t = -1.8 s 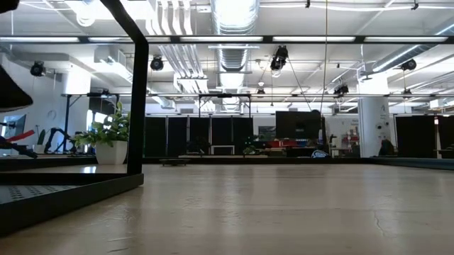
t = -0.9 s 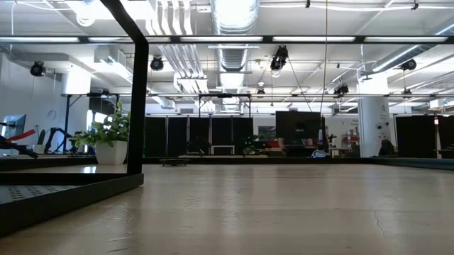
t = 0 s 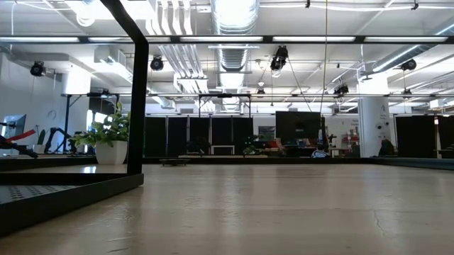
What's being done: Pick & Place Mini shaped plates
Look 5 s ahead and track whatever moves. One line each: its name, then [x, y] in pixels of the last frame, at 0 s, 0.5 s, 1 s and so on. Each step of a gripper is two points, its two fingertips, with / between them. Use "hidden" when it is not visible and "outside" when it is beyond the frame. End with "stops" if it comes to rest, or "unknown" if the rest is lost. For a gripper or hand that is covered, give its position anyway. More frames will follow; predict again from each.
robot's left gripper: outside outside outside outside [134, 29]/[136, 28] [139, 80]/[143, 79] [147, 117]/[151, 116] [154, 142]/[157, 142] [161, 150]/[164, 150] [159, 154]/[163, 154] [159, 158]/[162, 158]

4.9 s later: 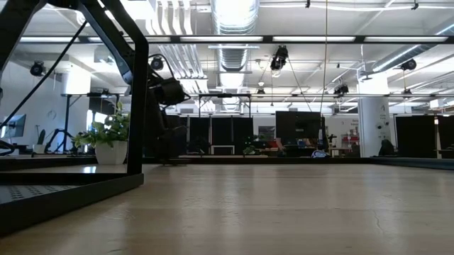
small dark footed plate: [176, 161] [173, 154] [161, 140] [133, 116] hidden hidden hidden hidden hidden hidden hidden
robot's left gripper: [159, 159]/[163, 159] [161, 157]/[161, 157] [154, 131]/[154, 131] [125, 109]/[125, 109] [89, 105]/[89, 105] [20, 102]/[20, 102] outside outside outside outside outside

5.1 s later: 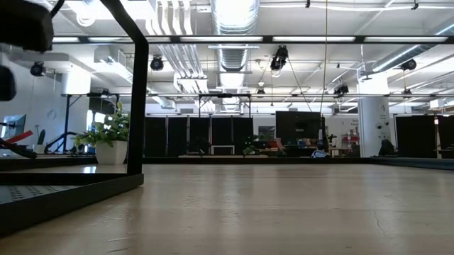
leaf-shaped mini plate: hidden hidden hidden hidden hidden hidden hidden [380, 84] [282, 51] [223, 32] [219, 36]
robot's left gripper: outside [103, 30]/[101, 24] [125, 3]/outside outside outside [126, 0]/outside outside outside [138, 2]/outside [165, 12]/[167, 10] [197, 10]/[200, 9]
robot's right gripper: outside [343, 19]/[338, 27] [438, 84]/[420, 91] outside outside outside outside [350, 65]/[350, 65] [258, 37]/[258, 37] [233, 32]/[233, 32] [230, 36]/[230, 36]

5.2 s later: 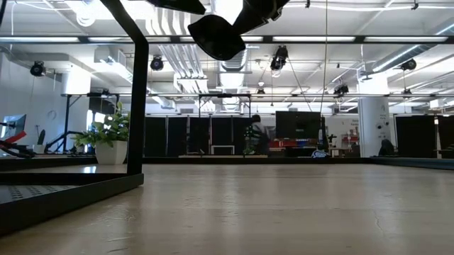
leaf-shaped mini plate: [217, 38] [215, 36] [215, 34] [215, 34] [215, 33] [215, 33] [214, 35] [205, 39] [165, 35] [105, 45] [81, 46]
robot's left gripper: [198, 12]/[201, 12] [197, 19]/[200, 20] [196, 25]/[199, 25] [197, 27]/[197, 27] [197, 27]/[197, 27] [197, 27]/[197, 27] [196, 29]/[196, 29] [190, 33]/[190, 33] [151, 29]/[151, 29] [101, 41]/[101, 41] [82, 36]/[82, 36]
robot's right gripper: [230, 36]/[230, 36] [227, 33]/[227, 33] [227, 32]/[227, 32] [227, 32]/[227, 32] [227, 32]/[227, 32] [226, 31]/[227, 31] [224, 23]/[228, 23] outside outside outside outside

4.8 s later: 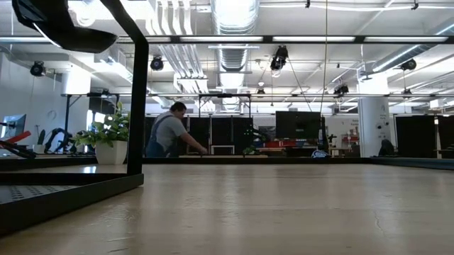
leaf-shaped mini plate: [84, 40] [77, 57] [26, 43] hidden hidden hidden hidden hidden hidden hidden hidden
robot's left gripper: [79, 37]/[79, 37] [71, 49]/[71, 49] [7, 47]/[7, 47] outside outside outside outside outside outside outside outside

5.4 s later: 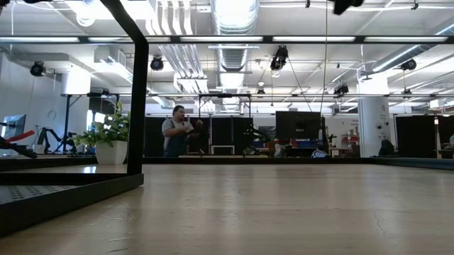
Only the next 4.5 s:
angular dark mini plate: hidden hidden hidden hidden hidden hidden hidden [443, 1] [341, 36] [267, 32]
robot's right gripper: outside/[335, 14] outside outside outside outside outside outside outside [342, 26]/[342, 27] [272, 24]/[272, 24]

